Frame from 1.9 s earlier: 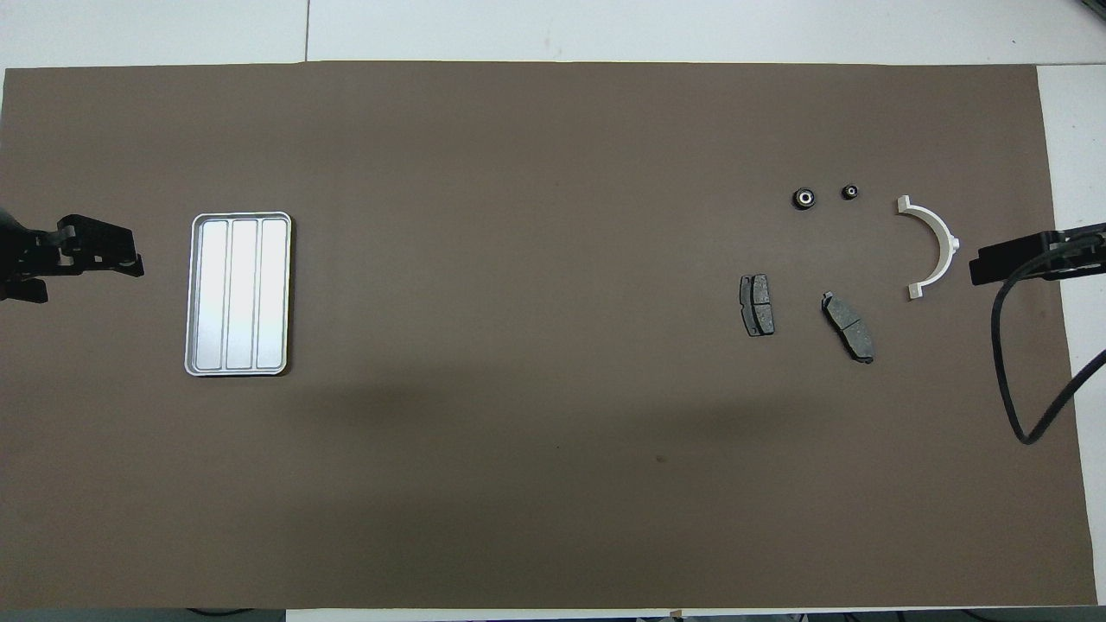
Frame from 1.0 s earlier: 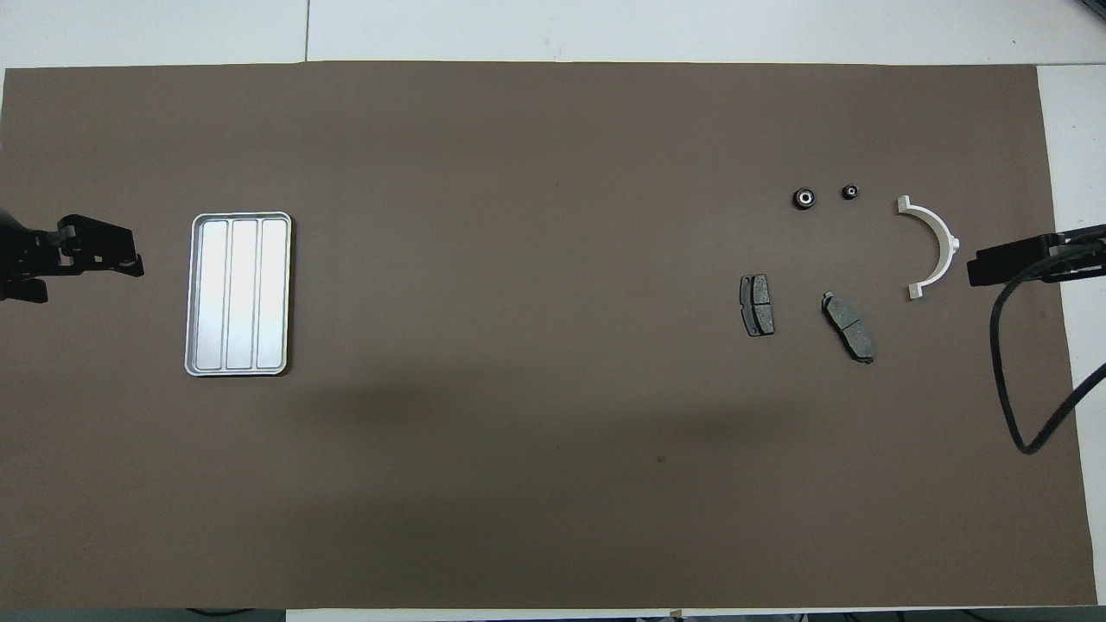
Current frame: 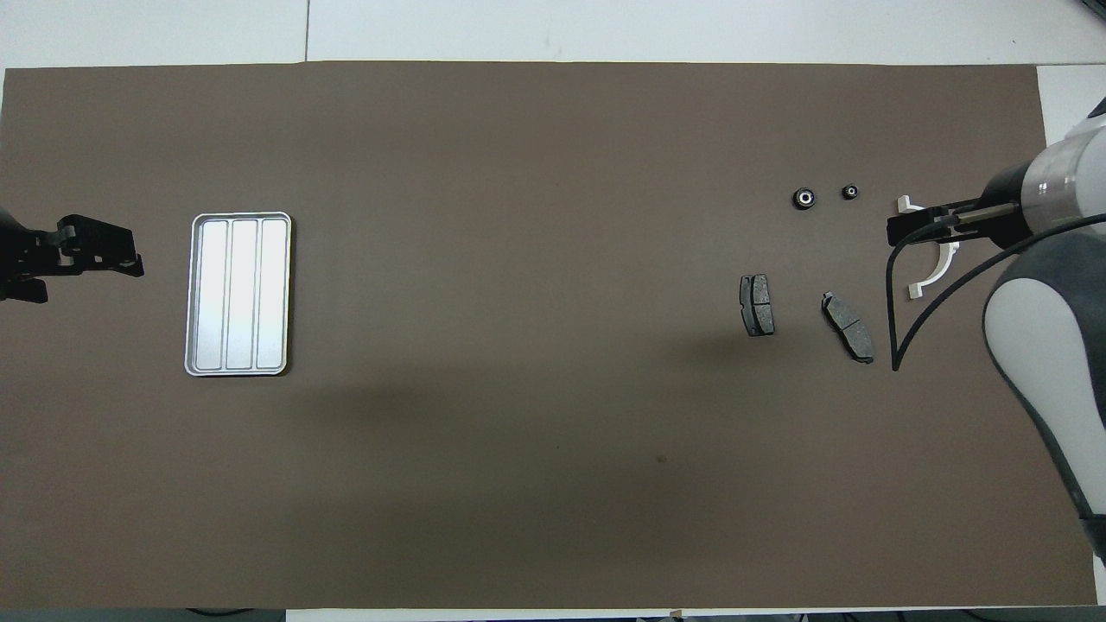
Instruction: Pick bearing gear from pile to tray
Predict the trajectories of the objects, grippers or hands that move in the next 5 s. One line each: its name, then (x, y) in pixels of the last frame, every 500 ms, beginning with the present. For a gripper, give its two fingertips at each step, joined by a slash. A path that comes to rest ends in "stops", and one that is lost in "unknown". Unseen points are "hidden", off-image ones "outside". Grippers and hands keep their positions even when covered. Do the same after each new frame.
robot's right gripper: (977, 223)/(893, 234) (927, 225)/(853, 235) (912, 216)/(841, 226) (903, 208)/(833, 218) (901, 204)/(832, 213) (889, 195)/(823, 204) (886, 185)/(820, 195) (906, 176)/(843, 185) (872, 181)/(811, 191) (855, 178)/(794, 185) (842, 177)/(782, 183)

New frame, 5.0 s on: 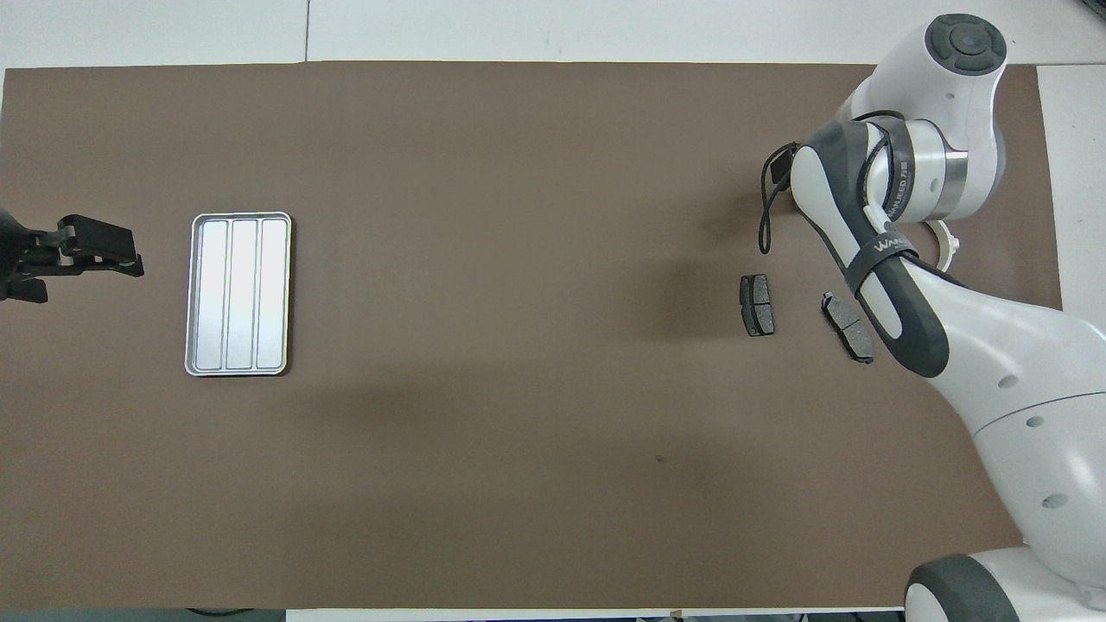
robot's right gripper: (844, 177)/(784, 182) (832, 198)/(774, 203) (833, 198)/(784, 202) (829, 196)/(787, 198) (819, 195)/(793, 196) (816, 195)/(795, 196) (811, 187)/(789, 188) (739, 196)/(714, 192) (586, 259)/(560, 248) (512, 306)/(489, 296) (503, 297)/(482, 287)

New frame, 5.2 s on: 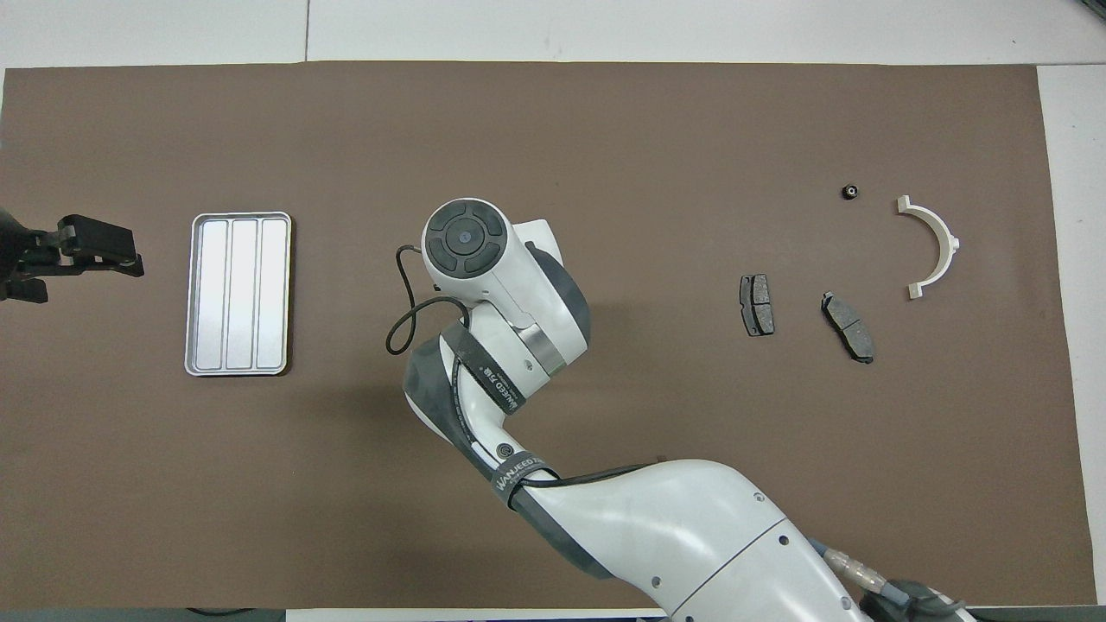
robot's right gripper: (504, 299)/(484, 290) (500, 314)/(480, 306) (529, 322)/(480, 301) (636, 227)/(569, 210) (805, 171)/(736, 173) (861, 182)/(798, 184) (889, 190)/(828, 190) (875, 195)/(820, 196) (875, 190)/(821, 190) (880, 190)/(832, 188) (869, 189)/(832, 186)

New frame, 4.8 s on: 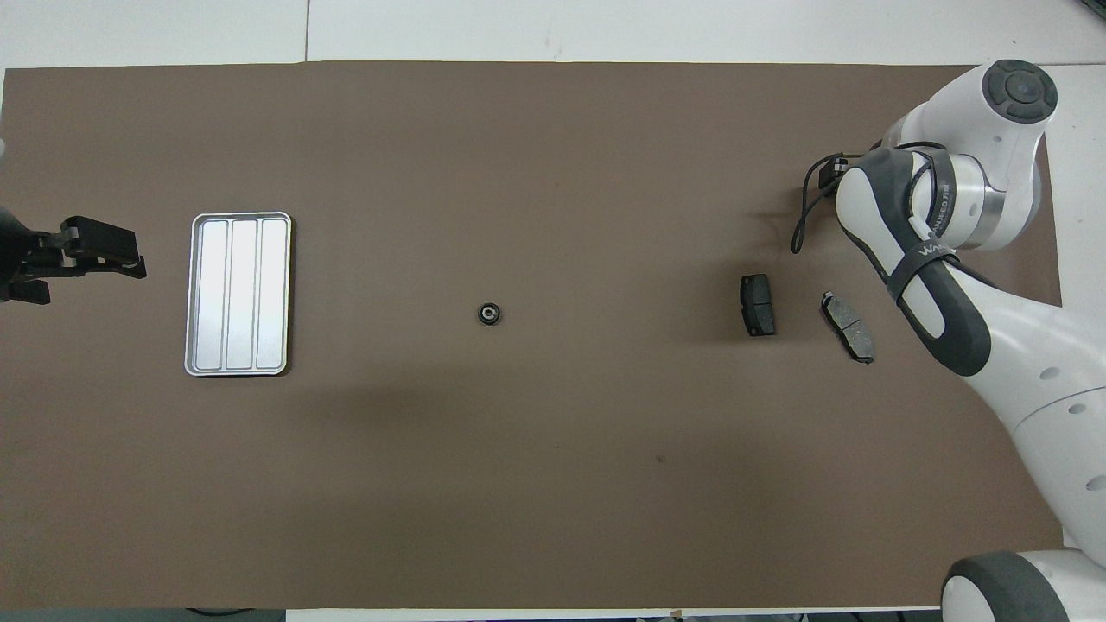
larger black bearing gear: (489, 314) (489, 314) (489, 314) (489, 314) (489, 314) (489, 314) (489, 314) (488, 312) (449, 308) (280, 295) (249, 311)
robot's left gripper: (134, 268)/(43, 292) (151, 272)/(60, 297) (338, 245)/(263, 271) (483, 256)/(424, 280) (499, 284)/(444, 305) (503, 288)/(452, 310) (506, 299)/(464, 318) (492, 303)/(473, 312) (430, 278)/(409, 287) (264, 286)/(240, 287) (248, 309)/(225, 309)
robot's right gripper: (872, 190)/(829, 187) (860, 187)/(841, 186) (858, 188)/(843, 187) (875, 190)/(858, 189) (862, 201)/(844, 199) (805, 213)/(786, 207) (795, 215)/(776, 209) (787, 221)/(768, 215) (784, 223)/(766, 216) (662, 260)/(645, 249) (546, 292)/(532, 280)

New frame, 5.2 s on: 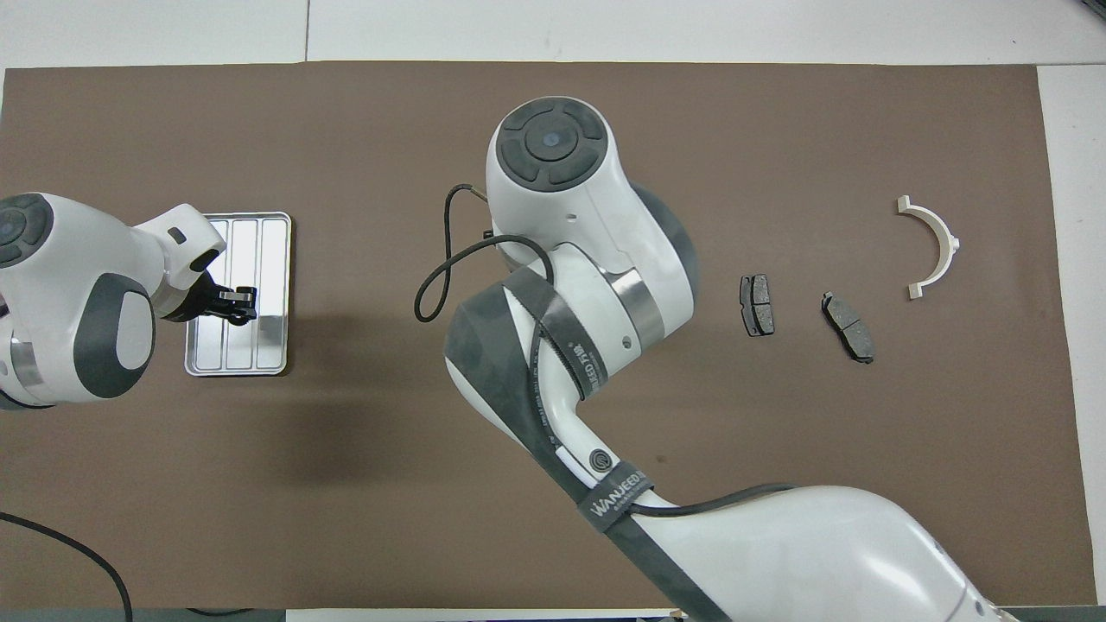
larger black bearing gear: (238, 316) (232, 335) stops
robot's left gripper: (246, 316)/(224, 316) (240, 327)/(218, 327) (245, 330)/(223, 330) (254, 323)/(200, 324) (230, 281)/(165, 282) (221, 265)/(155, 270) (305, 250)/(240, 264) (447, 256)/(382, 273) (506, 274)/(449, 294) (516, 281)/(466, 301) (509, 285)/(474, 299)
robot's right gripper: (526, 297)/(513, 286) (500, 295)/(488, 285) (499, 294)/(487, 283) (504, 299)/(488, 285) (537, 294)/(489, 254) (653, 219)/(584, 191) (828, 153)/(743, 155) (934, 131)/(849, 145) (984, 129)/(895, 146) (1041, 197)/(946, 211) (1104, 247)/(1003, 258)

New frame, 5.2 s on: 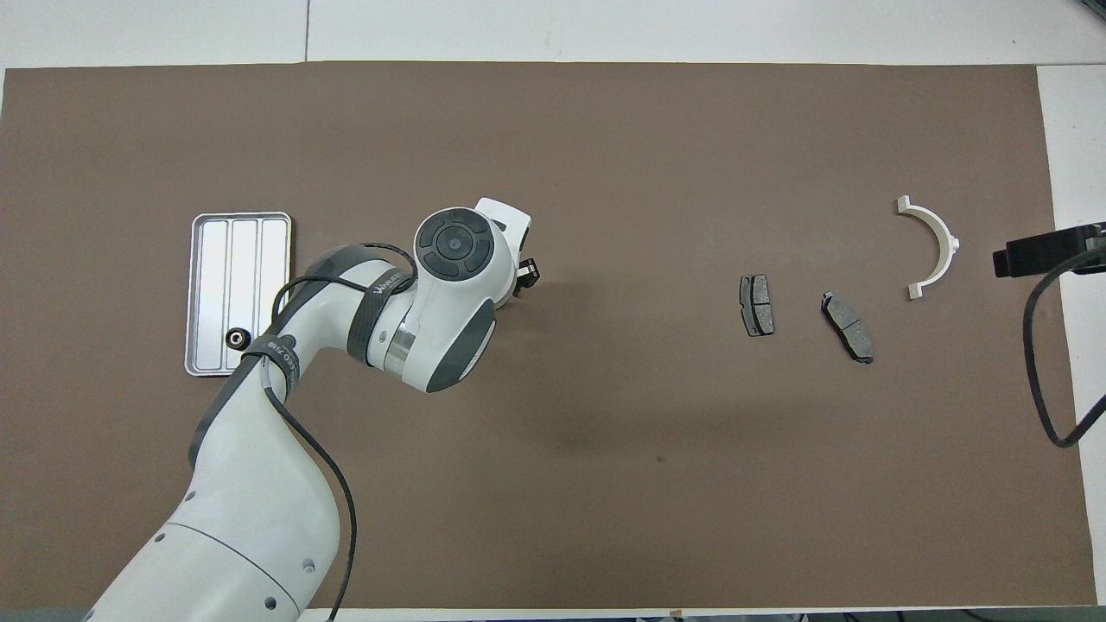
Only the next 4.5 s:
smaller black bearing gear: hidden hidden hidden hidden (263, 256) (231, 264) (242, 276) stops
robot's left gripper: (508, 285)/(474, 299) (505, 285)/(475, 297) (494, 286)/(479, 293) (421, 267)/(406, 272) (245, 250)/(227, 251) (235, 254)/(219, 255) (246, 269)/(230, 270) (239, 251)/(185, 255) (153, 256)/(71, 264) (81, 279)/outside

